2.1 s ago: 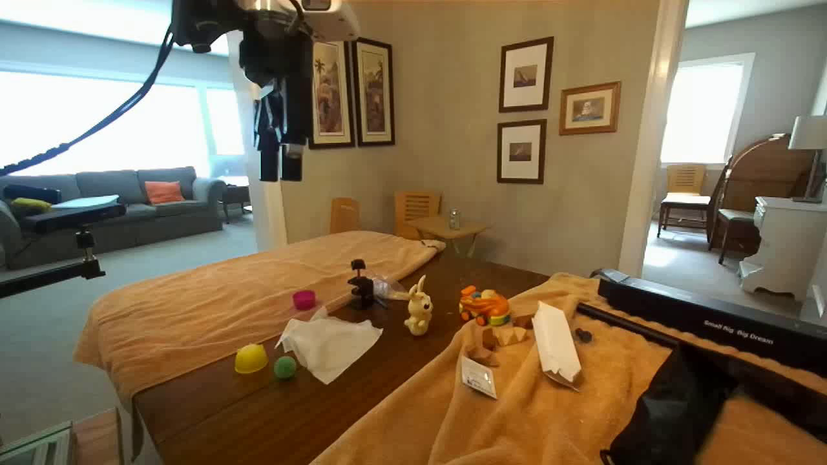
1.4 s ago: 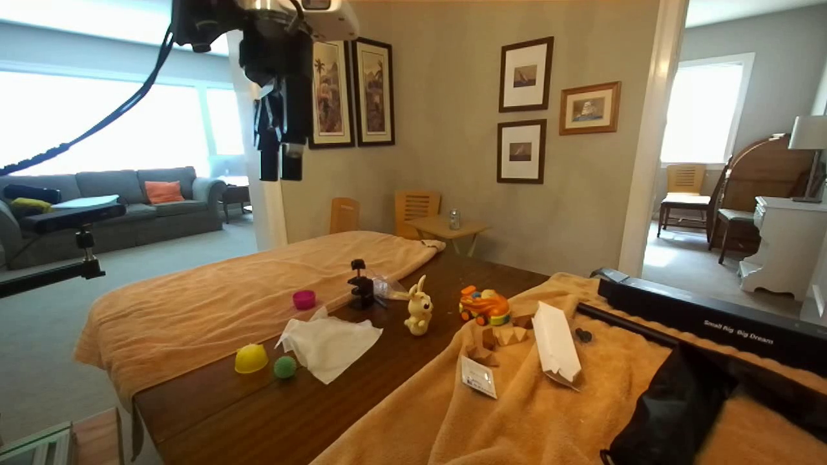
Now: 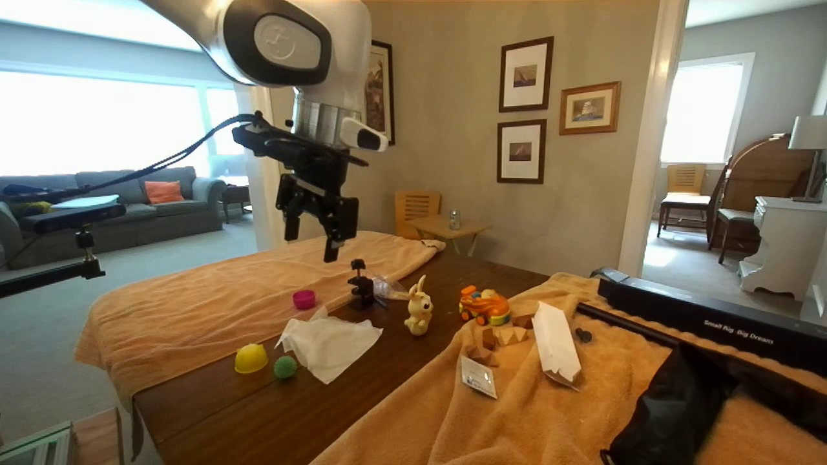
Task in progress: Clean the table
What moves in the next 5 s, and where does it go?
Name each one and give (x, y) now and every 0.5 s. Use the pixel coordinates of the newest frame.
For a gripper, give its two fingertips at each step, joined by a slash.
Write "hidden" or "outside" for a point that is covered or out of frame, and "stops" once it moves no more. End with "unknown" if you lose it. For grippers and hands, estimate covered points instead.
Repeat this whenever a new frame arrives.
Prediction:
white wipe: (329, 344) (329, 344) (329, 344) (329, 344) (329, 344) (329, 344) (329, 344) (329, 344) (328, 346) (333, 345) (348, 351)
gripper: (330, 261)/(294, 241) (324, 272)/(288, 251) (335, 295)/(298, 277) (331, 311)/(292, 298) (329, 325)/(289, 314) (331, 330)/(291, 322) (341, 332)/(300, 326) (355, 335)/(318, 328) (338, 347)/(305, 338) (331, 349)/(314, 344) (340, 354)/(339, 354)

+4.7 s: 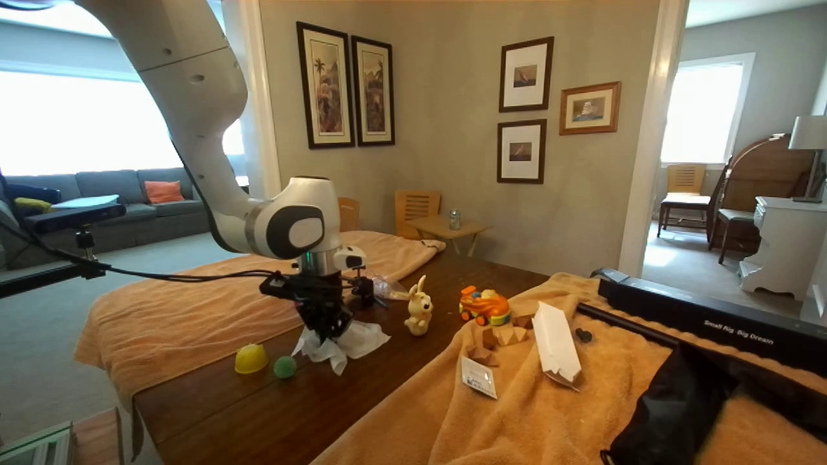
white wipe: (339, 344) (356, 358) (358, 360) (352, 357) (347, 343) (355, 339) (364, 354) (367, 363) (361, 349) (356, 340) (345, 340)
gripper: (333, 348)/(325, 346) (348, 361)/(347, 361) (351, 376)/(350, 376) (341, 367)/(341, 367) (336, 348)/(335, 348) (342, 342)/(342, 342) (358, 363)/(358, 363) (356, 373)/(355, 373) (350, 353)/(350, 353) (348, 347)/(344, 346) (339, 305)/(320, 303)

